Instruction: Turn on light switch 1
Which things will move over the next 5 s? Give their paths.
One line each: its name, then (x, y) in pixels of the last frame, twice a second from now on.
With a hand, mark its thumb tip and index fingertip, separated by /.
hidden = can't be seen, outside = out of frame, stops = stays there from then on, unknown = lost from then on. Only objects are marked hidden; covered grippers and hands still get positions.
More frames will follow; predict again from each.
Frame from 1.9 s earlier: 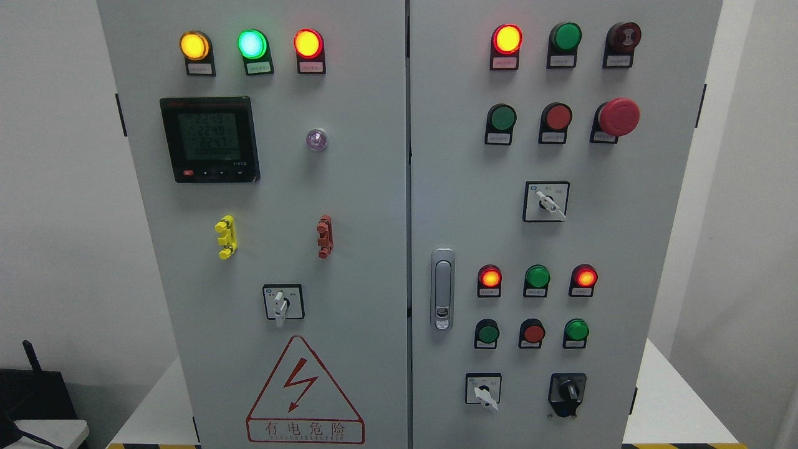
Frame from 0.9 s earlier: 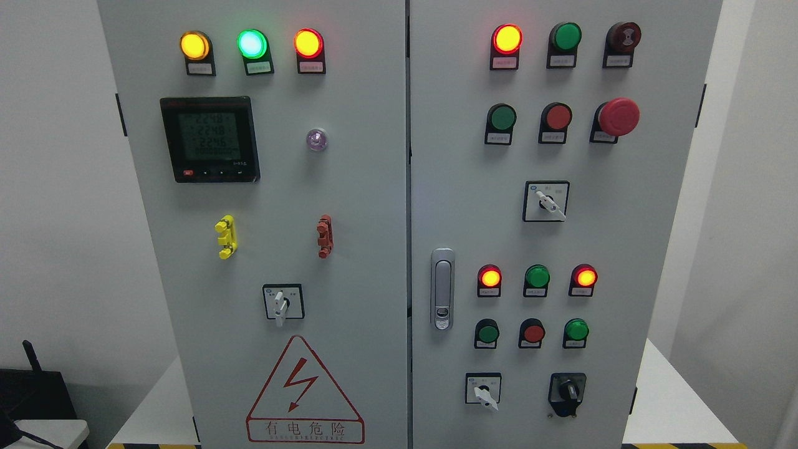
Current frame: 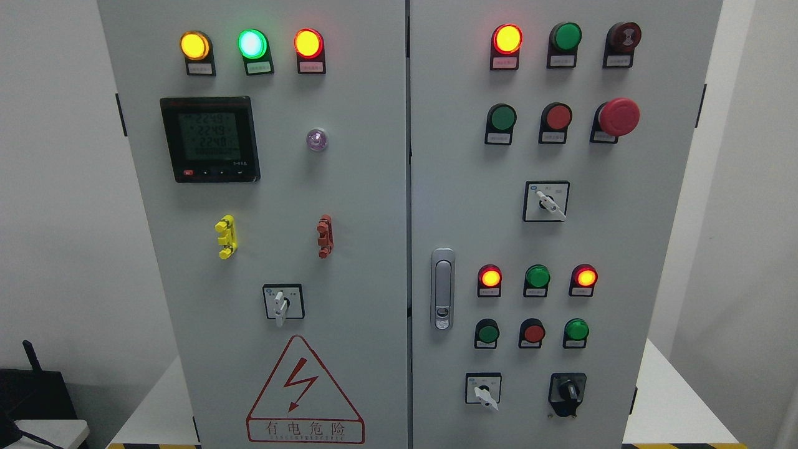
dark grey robot hand: outside outside outside outside outside outside (206, 362)/(200, 350) (250, 351)/(236, 352) (270, 343)/(253, 352) (274, 332)/(255, 345) (276, 321)/(258, 338)

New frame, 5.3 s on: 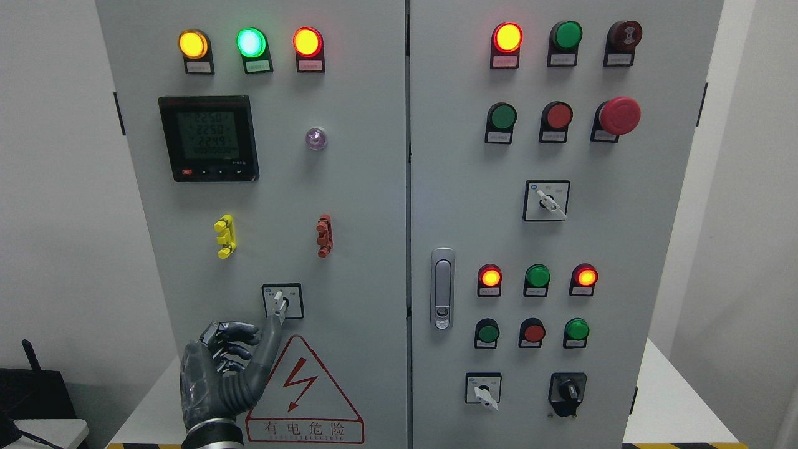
dark grey robot hand: (278, 314)/(259, 333) (281, 310)/(264, 331) (283, 307)/(268, 329) (283, 306)/(269, 327) (286, 303)/(272, 324) (287, 301)/(274, 321) stops

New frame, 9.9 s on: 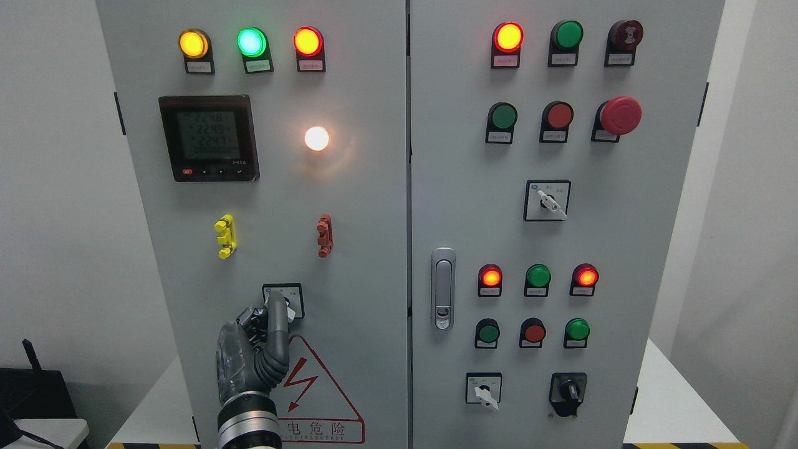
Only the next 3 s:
dark grey robot hand: (276, 293)/(268, 309) (281, 297)/(268, 317) (280, 308)/(265, 326) (258, 348)/(244, 357) (206, 448)/(196, 446) outside outside

